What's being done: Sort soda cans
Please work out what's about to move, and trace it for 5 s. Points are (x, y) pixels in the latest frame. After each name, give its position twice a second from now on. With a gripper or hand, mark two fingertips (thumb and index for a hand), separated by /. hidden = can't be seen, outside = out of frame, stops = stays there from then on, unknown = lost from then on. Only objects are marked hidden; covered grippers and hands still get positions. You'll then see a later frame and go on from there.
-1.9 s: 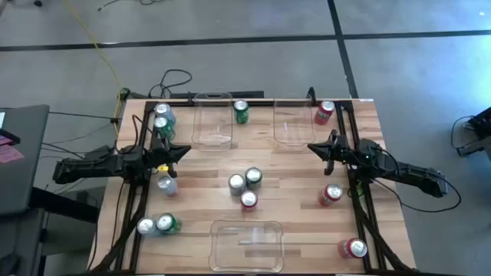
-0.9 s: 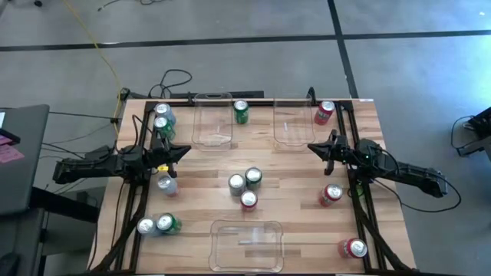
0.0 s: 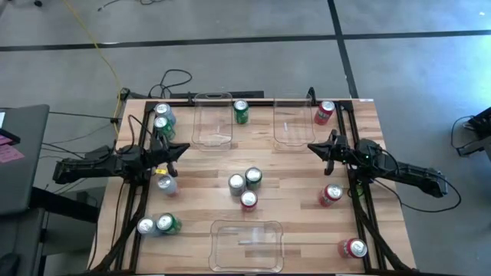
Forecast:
robot's left gripper: (191, 146)/(191, 146) (176, 127)/(180, 133) (171, 114)/(180, 123) (173, 113)/(182, 121) (188, 118)/(195, 129) (172, 125)/(182, 131) (163, 119)/(176, 125) (153, 118)/(170, 128) stops
robot's right gripper: (308, 147)/(308, 146) (308, 146)/(308, 145) (308, 145)/(309, 144) (325, 119)/(325, 118) (314, 135)/(315, 131) (317, 137)/(320, 126) (313, 134)/(320, 119) (305, 129)/(313, 115) (300, 130)/(308, 117) (300, 130)/(308, 117) (299, 134)/(306, 120)

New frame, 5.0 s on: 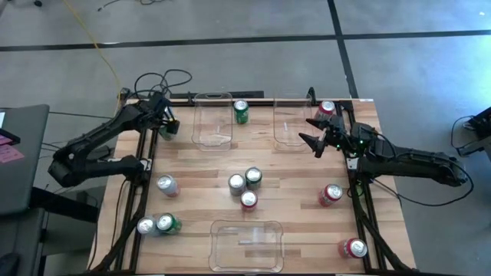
green soda can: (164, 129) (165, 129) (171, 128) (189, 115) (209, 103) (213, 103) (209, 108) stops
human hand: outside outside outside outside outside outside outside (173, 268)/(159, 261) outside (218, 270)/(206, 260) (224, 260)/(212, 250)
robot's left gripper: (154, 120)/(171, 125) (156, 124)/(169, 127) (162, 126)/(175, 130) (177, 103)/(189, 110) (201, 95)/(212, 103) (202, 96)/(213, 104) (201, 101)/(211, 110) (197, 95)/(210, 106) (223, 93)/(231, 108) (238, 99)/(242, 115) (240, 98)/(243, 113)

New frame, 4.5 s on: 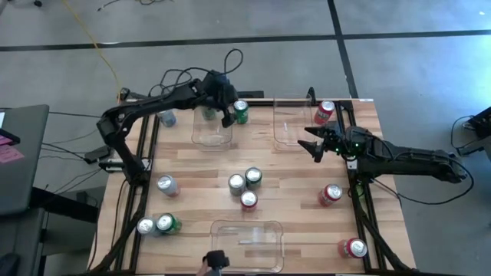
green soda can: (241, 112) (241, 112) (241, 112) (241, 111) (240, 105) (234, 97) (228, 101) (227, 105) stops
human hand: (218, 270)/(206, 260) (224, 260)/(212, 250) (227, 254)/(214, 244) (226, 253)/(214, 243) (226, 254)/(213, 246) (211, 265)/(198, 258) (204, 263)/(191, 257) (204, 260)/(191, 254) (203, 259)/(190, 252) (202, 257)/(188, 250) (202, 256)/(188, 248)
robot's left gripper: (238, 99)/(242, 115) (240, 98)/(243, 113) (241, 98)/(244, 113) (241, 101)/(244, 113) (239, 94)/(243, 106) (232, 85)/(237, 98) (224, 90)/(231, 102) stops

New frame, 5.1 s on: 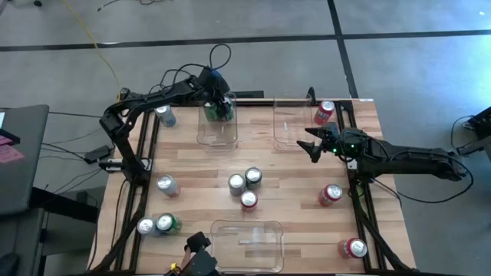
robot's left gripper: (223, 91)/(231, 104) (220, 87)/(227, 103) (221, 122)/(225, 140) (231, 140)/(233, 158) (245, 149)/(245, 166) (251, 156)/(250, 174) (248, 160)/(248, 178) (242, 162)/(242, 179) (237, 167)/(237, 184) (240, 169)/(239, 187) (239, 158)/(241, 175)
robot's right gripper: (297, 141)/(305, 130) (295, 144)/(302, 131) (283, 161)/(285, 144) (269, 170)/(271, 153) (265, 176)/(267, 158) (266, 183)/(268, 167) (258, 186)/(260, 173) (254, 177)/(257, 165) (254, 177)/(257, 165) (255, 181)/(256, 168) (253, 173)/(256, 160)

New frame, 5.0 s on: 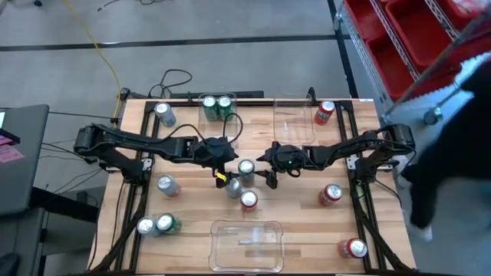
green soda can: (246, 172) (244, 170) (244, 170) (245, 169) (245, 163) (246, 157) (238, 147) (223, 135) (209, 123) stops
robot's left gripper: (239, 158)/(241, 175) (241, 155)/(243, 173) (245, 155)/(248, 172) (246, 159)/(250, 175) (247, 159)/(250, 173) (250, 146)/(253, 162) (235, 124)/(240, 139) (212, 112)/(221, 123) (206, 113)/(216, 121) stops
robot's right gripper: (253, 173)/(256, 160) (248, 169)/(251, 156) (259, 161)/(264, 148) (261, 162)/(266, 149) (261, 161)/(266, 149) (263, 163)/(268, 150) (265, 163)/(270, 151) (265, 163)/(270, 151) (265, 161)/(270, 149) stops

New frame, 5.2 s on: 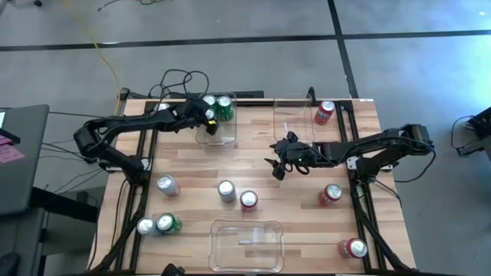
robot's left gripper: (205, 112)/(217, 121) (208, 109)/(219, 119) (187, 105)/(199, 117) (198, 135)/(206, 152) (196, 180)/(199, 199) (176, 206)/(182, 225) (159, 213)/(169, 230) (161, 212)/(170, 230) (161, 213)/(171, 230) (162, 214)/(171, 230) (168, 209)/(175, 223)

